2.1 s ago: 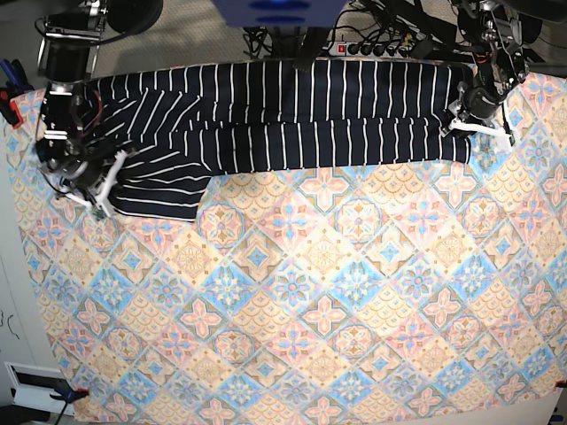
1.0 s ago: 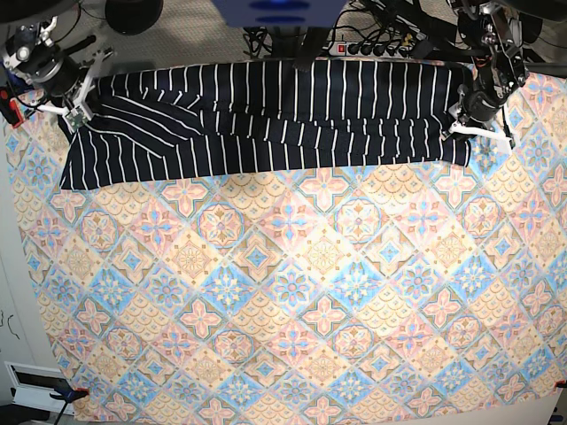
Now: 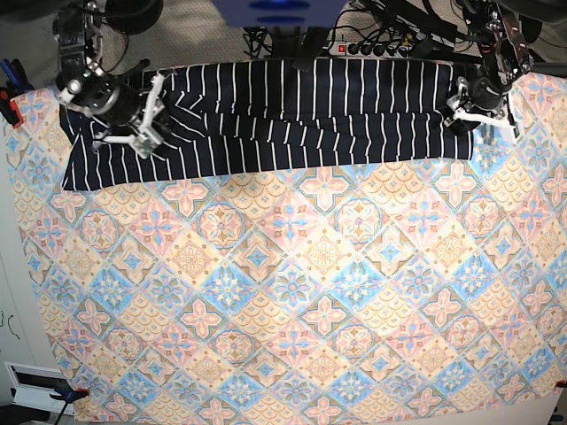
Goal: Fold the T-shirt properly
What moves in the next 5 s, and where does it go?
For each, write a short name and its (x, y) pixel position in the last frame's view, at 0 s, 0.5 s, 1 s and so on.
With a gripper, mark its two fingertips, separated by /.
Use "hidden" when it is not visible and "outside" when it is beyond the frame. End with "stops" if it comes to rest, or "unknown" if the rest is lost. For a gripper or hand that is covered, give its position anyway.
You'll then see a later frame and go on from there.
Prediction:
navy white-striped T-shirt: (262, 120) (262, 120) (262, 120) (262, 120) (242, 120) (256, 120) (280, 126) (262, 126) (244, 126) (239, 127) (235, 126)
robot's left gripper: (458, 106)/(446, 116) (460, 101)/(436, 117) (450, 99)/(432, 107) (435, 113)/(422, 118) (395, 118)/(385, 120) (413, 127)/(410, 128) (475, 143)/(473, 145) (395, 147)/(392, 148) (308, 128)/(306, 128) (294, 139)/(291, 139) (288, 148)/(285, 148)
robot's right gripper: (166, 120)/(156, 129) (178, 106)/(169, 114) (178, 110)/(169, 118) (178, 110)/(169, 118) (178, 110)/(169, 118) (177, 114)/(168, 122) (179, 120)/(170, 128) (181, 125)/(172, 134) (170, 127)/(161, 136) stops

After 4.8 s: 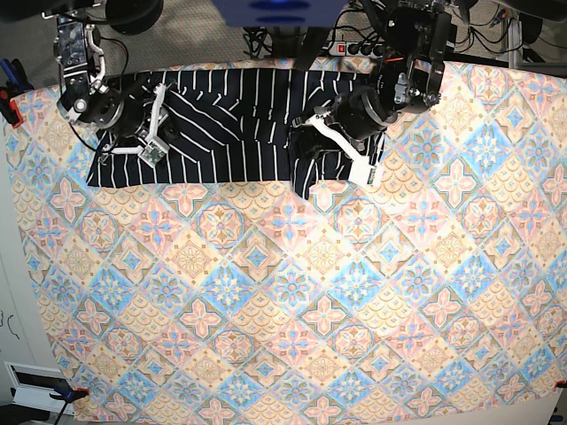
robot's left gripper: (289, 145)/(286, 144) (267, 130)/(262, 128) (298, 149)/(276, 143) (329, 138)/(307, 131) (302, 153)/(280, 146) (265, 151)/(244, 144) (261, 148)/(261, 147) (257, 167)/(257, 167) (261, 166)/(254, 164) (291, 162)/(276, 157) (289, 110)/(281, 107)

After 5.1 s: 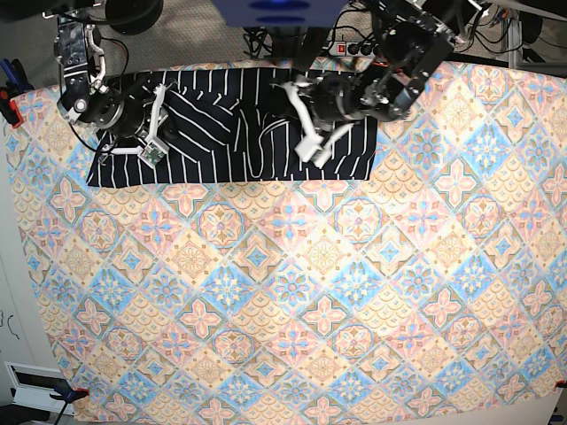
navy white-striped T-shirt: (232, 126) (232, 126) (232, 126) (231, 126) (230, 126) (235, 127) (260, 132) (266, 133) stops
robot's left gripper: (274, 102)/(267, 98) (258, 99)/(252, 92) (358, 147)/(350, 144) (391, 120)/(369, 118) (352, 118)/(330, 115) (343, 122)/(340, 122) (377, 130)/(374, 130) stops
robot's right gripper: (172, 128)/(163, 136) (172, 130)/(163, 139) (172, 129)/(164, 138) (174, 130)/(165, 139) (174, 130)/(165, 139) (173, 130)/(164, 139) (136, 133)/(122, 144) (144, 140)/(124, 152) (140, 126)/(121, 134) (155, 136)/(137, 143) (159, 131)/(141, 138)

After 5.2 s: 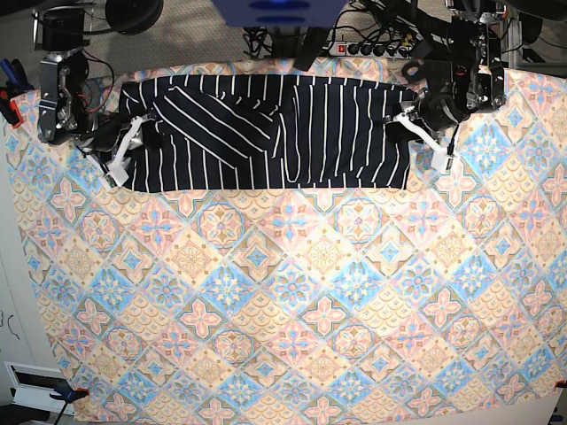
navy white-striped T-shirt: (267, 133) (249, 155) (230, 176) (246, 181) (270, 181) (267, 179) (264, 177) (266, 176) stops
robot's left gripper: (379, 130)/(376, 130) (366, 130)/(364, 130) (318, 146)/(315, 146) (296, 158)/(293, 158) (297, 157)/(294, 157) (299, 158)/(296, 158) (314, 156)/(301, 156) (346, 167)/(332, 167) (362, 171)/(350, 172) (304, 152)/(299, 150) (284, 125)/(279, 123)
robot's right gripper: (162, 127)/(148, 133) (154, 135)/(152, 136) (133, 197)/(130, 198) (199, 199)/(197, 201) (286, 192)/(285, 194) (297, 167)/(292, 177) (266, 205)/(253, 221) (220, 205)/(215, 208) (277, 158)/(275, 162) (240, 224)/(237, 227) (237, 233)/(234, 235)

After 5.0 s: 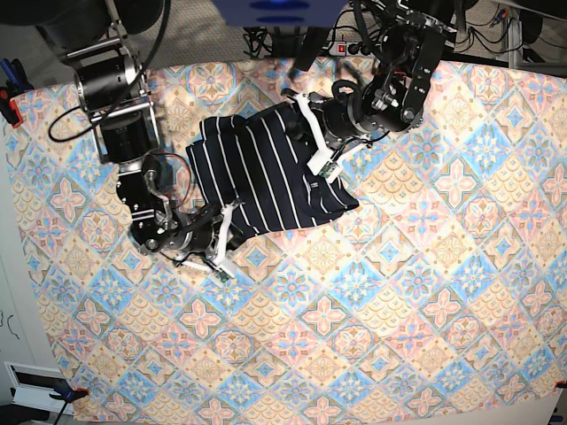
navy white-striped T-shirt: (268, 174) (265, 166) (264, 162) (265, 171) (265, 171) (262, 172) (236, 185) (187, 203) (169, 204) (169, 208) (145, 208)
robot's left gripper: (284, 125)/(279, 123) (302, 145)/(298, 143) (304, 198)/(300, 196) (309, 238)/(305, 237) (397, 196)/(393, 196) (399, 181)/(395, 181) (396, 181)/(392, 182) (394, 178)/(390, 178) (392, 183)/(388, 183) stops
robot's right gripper: (237, 233)/(234, 235) (219, 197)/(217, 199) (184, 157)/(181, 160) (207, 163)/(205, 167) (297, 163)/(295, 166) (316, 145)/(314, 148) (276, 176)/(274, 179) (212, 225)/(210, 227) (232, 201)/(229, 204) (230, 167)/(228, 169) (182, 168)/(179, 170)

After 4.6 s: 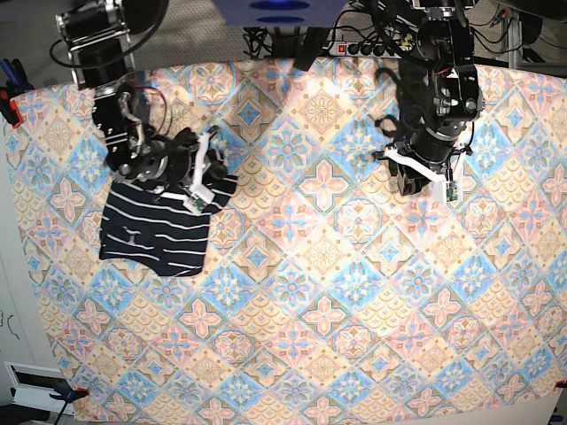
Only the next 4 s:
navy white-striped T-shirt: (164, 207) (141, 208) (131, 206) (129, 203) stops
robot's left gripper: (393, 184)/(388, 184) (392, 184)/(388, 184) (392, 182)/(388, 182) (394, 175)/(390, 175) (440, 132)/(436, 133) (449, 53)/(444, 54) outside outside outside
robot's right gripper: (217, 166)/(215, 168) (177, 162)/(175, 164) (171, 155)/(169, 157) (168, 149)/(166, 152) (155, 135)/(152, 138) (116, 61)/(113, 62) outside outside (215, 1)/(213, 0)

